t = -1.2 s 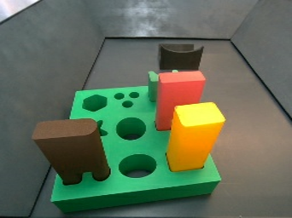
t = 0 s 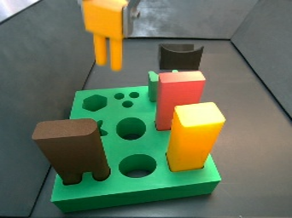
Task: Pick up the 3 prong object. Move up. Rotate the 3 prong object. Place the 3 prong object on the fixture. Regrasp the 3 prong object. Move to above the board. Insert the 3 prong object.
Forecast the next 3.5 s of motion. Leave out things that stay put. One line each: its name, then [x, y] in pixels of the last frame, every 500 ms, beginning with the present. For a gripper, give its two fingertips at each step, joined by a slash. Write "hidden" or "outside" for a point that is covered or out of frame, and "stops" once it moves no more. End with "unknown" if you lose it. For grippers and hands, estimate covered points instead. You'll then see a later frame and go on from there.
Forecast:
orange three-prong object: [106, 31] [112, 56] [121, 76] [119, 77] [121, 76] [123, 77] [127, 86] [126, 91]
gripper: [120, 32]/[101, 26] [122, 61]/[108, 53] [128, 79]/[117, 70] [126, 80]/[115, 71] [125, 78]/[115, 69] [130, 80]/[120, 72] [132, 93]/[123, 85] [131, 98]/[122, 89]

